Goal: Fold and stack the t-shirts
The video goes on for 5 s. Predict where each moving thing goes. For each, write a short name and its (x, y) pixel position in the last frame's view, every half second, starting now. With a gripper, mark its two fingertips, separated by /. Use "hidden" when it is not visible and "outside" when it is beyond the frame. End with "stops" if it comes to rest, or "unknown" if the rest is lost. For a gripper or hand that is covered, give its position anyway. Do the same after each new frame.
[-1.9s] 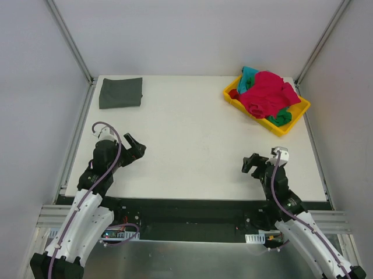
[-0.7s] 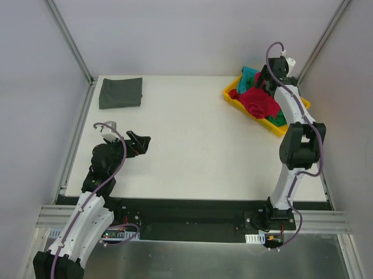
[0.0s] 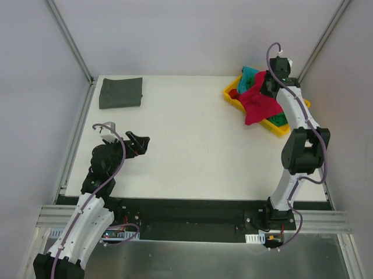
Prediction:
crimson t-shirt: (265, 98) (247, 101) (220, 125) (209, 164) (208, 173) (209, 173) (217, 161) (191, 129) (178, 79) (194, 126) (208, 152)
robot's left gripper: (131, 140)/(148, 137) (130, 140)/(147, 136) (129, 142)/(145, 138) (135, 150)/(151, 142) (147, 183)/(163, 177) (156, 193)/(164, 192) (166, 154)/(166, 154) (132, 86)/(133, 86) (102, 25)/(102, 25) (131, 137)/(131, 136) (132, 160)/(145, 147)
robot's right gripper: (266, 92)/(266, 92) (239, 64)/(239, 64) (219, 65)/(219, 65) (261, 137)/(261, 137) (270, 149)/(270, 149) (266, 151)/(266, 151) (265, 140)/(265, 140) (267, 96)/(267, 96) (247, 44)/(247, 44) (256, 116)/(256, 116) (252, 139)/(274, 140)

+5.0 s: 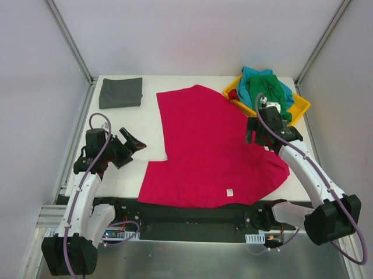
crimson t-shirt: (209, 154) (209, 154) (207, 158) (181, 151) (177, 152) (177, 152) (185, 152) (186, 152) (189, 148) (192, 137) (191, 137)
robot's left gripper: (133, 157)/(145, 145) (171, 118)/(186, 111) (170, 134)/(185, 128) (156, 171)/(173, 165) (159, 154)/(176, 149) (142, 158)/(158, 149) (148, 158)/(164, 150) (145, 163)/(161, 155) (146, 159)/(162, 151) (152, 144)/(167, 136) (128, 168)/(145, 157)
robot's right gripper: (251, 139)/(273, 141) (238, 162)/(257, 167) (234, 168)/(253, 172) (202, 122)/(218, 121) (213, 134)/(232, 129) (204, 174)/(222, 169) (231, 154)/(250, 155) (217, 170)/(236, 168) (223, 164)/(241, 168) (234, 144)/(252, 148) (246, 150)/(264, 157)

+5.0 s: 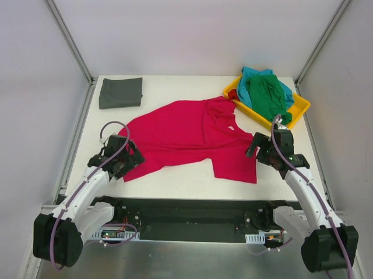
crimson t-shirt: (191, 137) (191, 137) (191, 137) (191, 137) (191, 137) (191, 137) (191, 138) (192, 128) (192, 114) (193, 130) (195, 161)
robot's left gripper: (126, 172)/(143, 160) (121, 182)/(130, 174) (122, 180)/(129, 175) (127, 174)/(128, 174) (129, 170)/(130, 170) (129, 169)/(129, 169) (129, 169)/(130, 168) (129, 150)/(129, 150) (99, 93)/(100, 92) (45, 88)/(46, 88) (95, 71)/(96, 70)
robot's right gripper: (246, 151)/(264, 158) (249, 154)/(267, 162) (249, 156)/(267, 164) (248, 158)/(267, 165) (246, 168)/(264, 175) (246, 176)/(258, 180) (249, 177)/(253, 178) (253, 156)/(253, 156) (298, 82)/(298, 82) outside (310, 55)/(310, 55)

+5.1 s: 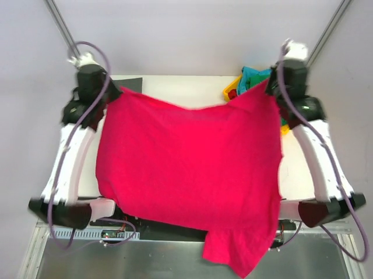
crimson t-shirt: (195, 170) (190, 177) (189, 177) (189, 183) (188, 187) (188, 188) (188, 187) (189, 181) (189, 166) (189, 159) (189, 159)
robot's left gripper: (117, 87)/(117, 87) (132, 123)/(132, 122) (128, 122)/(128, 122) (122, 136)/(122, 136) (117, 140)/(118, 140) (108, 152)/(117, 145) (115, 142)/(131, 129) (125, 147)/(140, 136) (123, 131)/(137, 120) (114, 132)/(129, 119) (116, 164)/(131, 150)
robot's right gripper: (273, 81)/(273, 81) (246, 118)/(246, 118) (250, 120)/(250, 120) (254, 143)/(254, 143) (251, 163)/(252, 163) (247, 178)/(253, 180) (233, 164)/(252, 168) (228, 155)/(246, 158) (225, 131)/(242, 132) (221, 133)/(238, 126) (211, 157)/(219, 150)

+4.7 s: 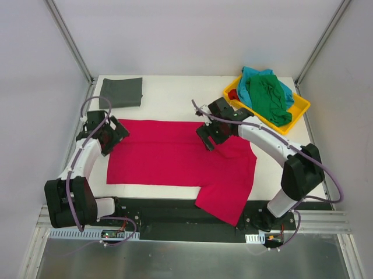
robot's left gripper: (113, 148)/(128, 135) (116, 163)/(131, 150) stops
robot's right gripper: (208, 148)/(221, 138) (213, 156)/(219, 151) (211, 155)/(217, 149) (214, 157)/(219, 153) (220, 152)/(222, 151) (218, 155)/(218, 155) (208, 160)/(215, 157) (217, 152)/(235, 153) (230, 156)/(249, 157) (232, 156)/(247, 156) (233, 154)/(243, 154)

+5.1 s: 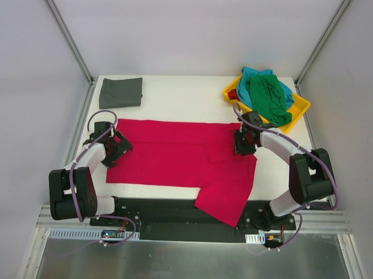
robot's left gripper: (116, 163)/(130, 150) (116, 163)/(130, 150) (116, 163)/(130, 150) (116, 163)/(130, 150) (115, 163)/(130, 150) (115, 163)/(130, 150) (115, 162)/(130, 149) (115, 162)/(130, 149) (115, 162)/(130, 149) (114, 160)/(129, 148) (103, 164)/(117, 148)
robot's right gripper: (235, 154)/(241, 154) (238, 158)/(238, 158) (239, 157)/(243, 158) (218, 159)/(226, 152) (207, 161)/(212, 157) (212, 157)/(212, 157) (202, 157)/(205, 156) (211, 159)/(229, 156) (215, 153)/(231, 156) (213, 145)/(229, 147) (220, 145)/(239, 143)

